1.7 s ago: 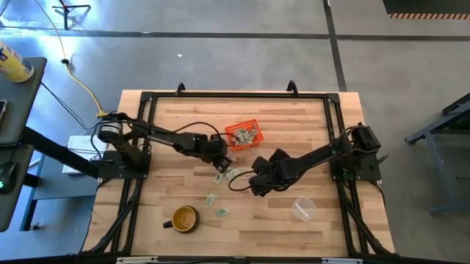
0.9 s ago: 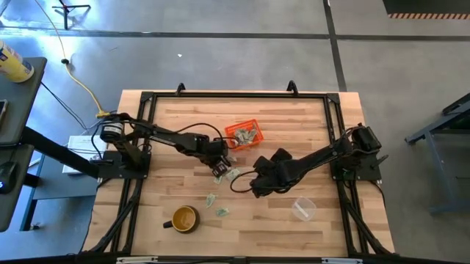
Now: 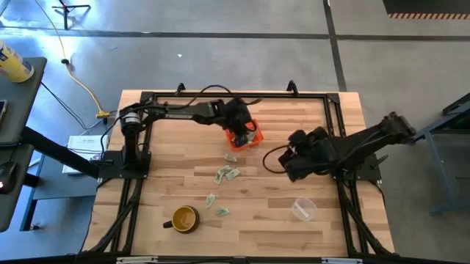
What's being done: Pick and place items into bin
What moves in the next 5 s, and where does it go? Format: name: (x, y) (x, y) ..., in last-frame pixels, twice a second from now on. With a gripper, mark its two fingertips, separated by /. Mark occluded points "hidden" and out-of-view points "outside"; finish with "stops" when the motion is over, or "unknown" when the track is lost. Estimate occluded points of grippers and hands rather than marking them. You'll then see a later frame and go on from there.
small green paper bill: (210, 200) (210, 200) (210, 200) (210, 200) (210, 200) hidden hidden hidden hidden (242, 134) (242, 134)
robot's left gripper: (247, 130)/(249, 134) (219, 147)/(219, 158) (202, 167)/(206, 176) (206, 195)/(215, 201) (202, 195)/(211, 201) (205, 199)/(213, 205) (212, 197)/(213, 198) (247, 149)/(248, 150) (241, 126)/(244, 132) (224, 180)/(224, 194) (225, 206)/(226, 220)
robot's right gripper: (289, 146)/(300, 137) (278, 152)/(287, 144) (276, 153)/(285, 145) (294, 154)/(302, 143) (298, 144)/(307, 135) (297, 144)/(307, 135) (297, 142)/(306, 133) (303, 146)/(312, 136) (301, 152)/(310, 143) (301, 152)/(310, 143) (302, 156)/(310, 145)

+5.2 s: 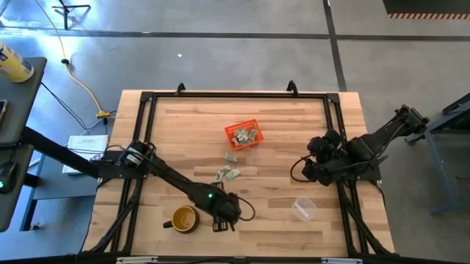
orange plastic basket: (244, 135) (244, 135) (244, 135) (244, 135) (244, 135) (244, 135) (243, 134) (241, 127) stops
small green paper bill: (242, 134) (242, 134) (242, 134) hidden (242, 134) (242, 134) (240, 133) (238, 126) stops
small green paper bill: hidden hidden hidden hidden (243, 136) (243, 136) (242, 134) (240, 128) stops
robot's left gripper: (224, 201)/(225, 214) (222, 206)/(223, 215) (236, 190)/(236, 192) (248, 126)/(249, 131) (226, 142)/(229, 155) (199, 161)/(205, 170) (197, 156)/(202, 165) (199, 154)/(204, 163) stops
robot's right gripper: (302, 157)/(310, 145) (303, 158)/(310, 147) (303, 155)/(311, 144) (305, 154)/(313, 143) (274, 162)/(279, 150) (245, 169)/(246, 157) (231, 167)/(235, 156) (232, 162)/(234, 156) (233, 164)/(236, 155) (232, 164)/(235, 155) (233, 157)/(233, 156)

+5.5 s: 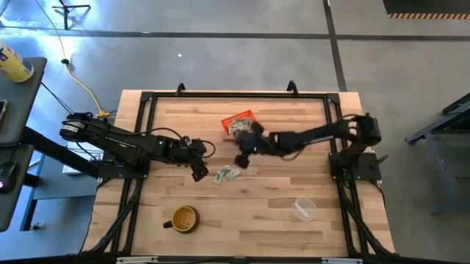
crumpled green paper bill: (221, 175) (221, 175) (221, 175) hidden hidden (239, 126) stops
robot's left gripper: (202, 155)/(207, 164) (213, 165)/(217, 174) (221, 167)/(223, 177) (223, 170)/(224, 176) (236, 163)/(236, 164) (243, 117)/(243, 119) (238, 123)/(241, 132) (222, 175)/(225, 184) (200, 180)/(206, 187) (183, 166)/(189, 173) (174, 157)/(179, 163)
robot's right gripper: (235, 142)/(235, 142) (243, 123)/(246, 119) (251, 141)/(256, 130) (274, 147)/(281, 137) (283, 147)/(291, 138) (295, 139)/(301, 132) (295, 147)/(300, 141) (264, 177)/(263, 168) (243, 183)/(241, 172) (234, 178)/(231, 168) (237, 174)/(236, 169)

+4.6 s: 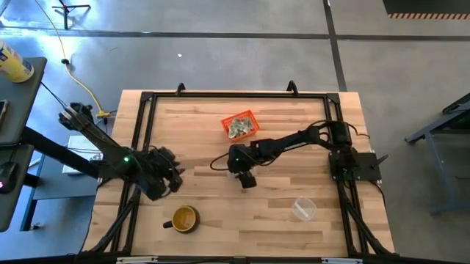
small green paper bill: (234, 174) (234, 174) hidden (238, 125) stops
robot's left gripper: (180, 164)/(186, 171) (174, 156)/(179, 163) (177, 156)/(182, 162) (190, 164)/(194, 171) (215, 143)/(216, 147) (198, 146)/(199, 149) (201, 155)/(201, 158) (192, 157)/(191, 160) (182, 164)/(181, 167) (180, 157)/(180, 160) (180, 156)/(180, 160)
robot's right gripper: (236, 178)/(233, 168) (237, 171)/(237, 169) (241, 127)/(242, 127) (244, 129)/(246, 121) (273, 139)/(276, 132) (295, 140)/(297, 135) (303, 160)/(301, 154) (300, 160)/(298, 154) (297, 157)/(297, 151) stops

